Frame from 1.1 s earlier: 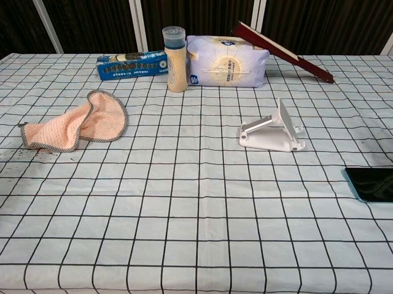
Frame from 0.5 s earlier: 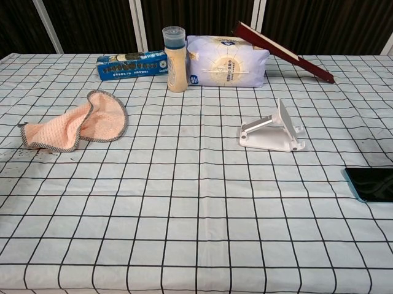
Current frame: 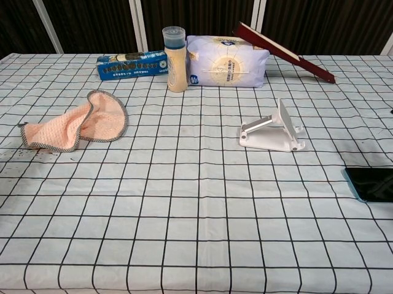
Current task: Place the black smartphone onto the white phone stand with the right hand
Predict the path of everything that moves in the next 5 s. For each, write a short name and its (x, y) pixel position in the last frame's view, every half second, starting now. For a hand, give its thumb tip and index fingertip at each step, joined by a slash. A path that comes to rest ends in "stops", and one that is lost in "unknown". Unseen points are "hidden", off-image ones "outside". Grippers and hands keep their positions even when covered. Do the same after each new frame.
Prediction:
black smartphone: (388, 185) (388, 185) (388, 185) (388, 185) (388, 185) (388, 186) (387, 186) (376, 160) (344, 99) (320, 87) (317, 82)
right robot hand: (392, 147)/(391, 112) (392, 175)/(360, 139) (392, 193)/(364, 154) (392, 201)/(368, 162) (392, 203)/(370, 166) (392, 204)/(370, 168) (391, 205)/(368, 168) (376, 180)/(357, 140) (338, 110)/(335, 76) (314, 91)/(321, 67) (310, 86)/(318, 62)

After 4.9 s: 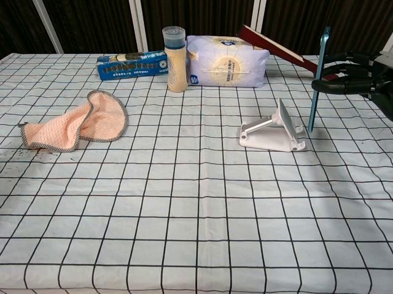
black smartphone: (319, 81) (311, 86) (308, 91) (304, 96) (303, 99) (299, 104) (295, 106) (292, 107) (285, 108) (276, 109) (276, 109)
right robot hand: (312, 85)/(319, 61) (305, 91)/(314, 66) (302, 96)/(310, 72) (298, 102)/(306, 77) (297, 106)/(305, 80) (294, 111)/(300, 84) (289, 113)/(295, 85) (286, 116)/(291, 86) (280, 119)/(286, 86) (281, 119)/(292, 77) (301, 116)/(315, 73)

